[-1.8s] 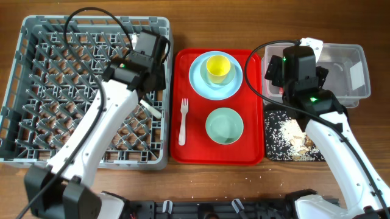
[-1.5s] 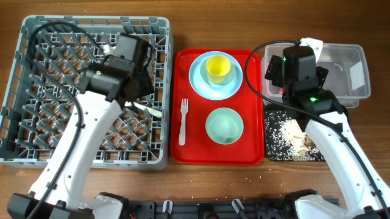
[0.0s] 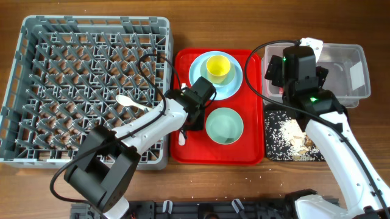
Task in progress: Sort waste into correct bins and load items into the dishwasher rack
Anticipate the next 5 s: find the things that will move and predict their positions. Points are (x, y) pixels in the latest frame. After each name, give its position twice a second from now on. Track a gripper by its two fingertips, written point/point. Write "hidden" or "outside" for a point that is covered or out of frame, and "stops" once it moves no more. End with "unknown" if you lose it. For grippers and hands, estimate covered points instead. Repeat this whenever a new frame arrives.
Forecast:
white plastic fork: (183, 122) (188, 122) hidden hidden hidden (161, 103) stops
robot's left gripper: (184, 122)/(193, 123) (188, 123)/(191, 123) (168, 89)/(168, 89) (151, 94)/(158, 94) (164, 100)/(174, 100) (120, 98)/(125, 91) (119, 106)/(123, 101) (121, 108)/(126, 102) (120, 107)/(121, 106) (113, 107)/(121, 95) (119, 110)/(126, 101)

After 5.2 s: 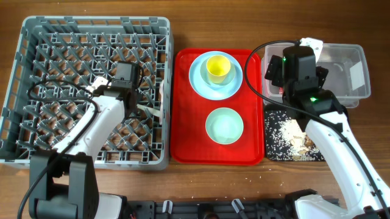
mint green bowl: (224, 126) (224, 126) (224, 126) (217, 128) (209, 130) (202, 131) hidden hidden (200, 123) (157, 119) (151, 120)
robot's left gripper: (121, 107)/(123, 103) (120, 103)/(126, 98) (157, 106)/(168, 102) (157, 113)/(169, 110) (218, 118)/(219, 118) (189, 119)/(190, 119) (214, 135)/(221, 138) (213, 135)/(220, 137) (218, 141)/(218, 141) (152, 110)/(152, 110) (148, 111)/(148, 111)

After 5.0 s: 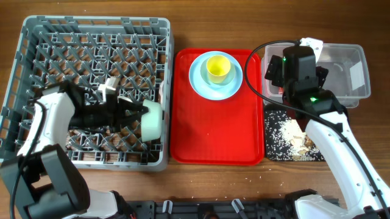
mint green bowl: (151, 120) (145, 135) (146, 137) (146, 137) (146, 137) (146, 137) (146, 137) (146, 137) (146, 137) (146, 139) (146, 141)
yellow cup: (218, 68) (218, 68) (218, 68) (218, 68) (218, 68) hidden hidden hidden (190, 41) (166, 94) (154, 105)
robot's left gripper: (148, 111)/(148, 111) (124, 122)/(126, 110) (115, 99)/(127, 94) (212, 71)/(224, 72) (231, 59)/(237, 60) (230, 60)/(238, 62) (222, 62)/(231, 64) (221, 69)/(226, 71) (186, 38)/(186, 38) (161, 90)/(161, 90) (140, 97)/(147, 87)

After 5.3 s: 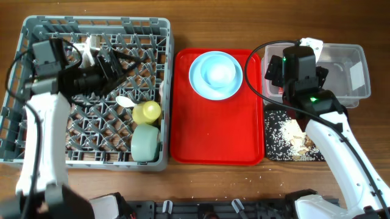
light blue bowl: (218, 71) (218, 71) (218, 71) (218, 71) (218, 71) (218, 71) (218, 71) (218, 71) (180, 67) (156, 71) (145, 75)
robot's left gripper: (126, 76)/(139, 62) (142, 104)/(142, 104) (147, 97)/(147, 97) (151, 104)/(151, 104) (142, 89)/(150, 87) (213, 56)/(225, 57) (236, 73)/(244, 76) (232, 77)/(232, 77) (184, 39)/(184, 39) (159, 61)/(159, 60) (117, 67)/(123, 54)

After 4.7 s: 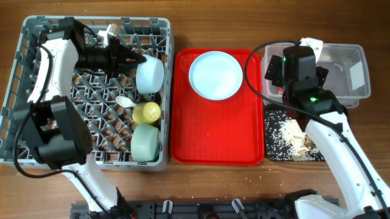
light blue bowl: (150, 74) (142, 75) stops
light blue plate: (216, 75) (216, 75) (216, 75) (221, 96) (221, 96) (219, 89) (209, 55) (105, 28) (94, 38) hidden (99, 56)
robot's left gripper: (145, 60)/(145, 60) (112, 68)/(118, 55) (217, 68)/(232, 71) (228, 117)/(228, 117) (191, 82)/(203, 83) (191, 93)/(199, 93) (180, 48)/(180, 48) (58, 18)/(58, 18) (64, 26)/(64, 26) (78, 27)/(78, 27) (103, 37)/(119, 46)

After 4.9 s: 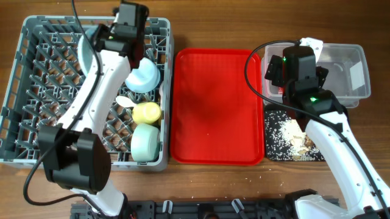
robot's left gripper: (92, 38)/(104, 44) (161, 45)/(187, 48) (165, 46)/(191, 48) (166, 46)/(191, 49) (166, 46)/(191, 49) (166, 46)/(191, 49) (166, 46)/(191, 48) (115, 56)/(155, 70) (89, 112)/(128, 119) (108, 111)/(140, 117) (97, 117)/(129, 115)
robot's right gripper: (279, 61)/(312, 69) (279, 61)/(312, 69) (279, 61)/(312, 69) (359, 91)/outside (307, 103)/(337, 107) (279, 111)/(308, 111) stops

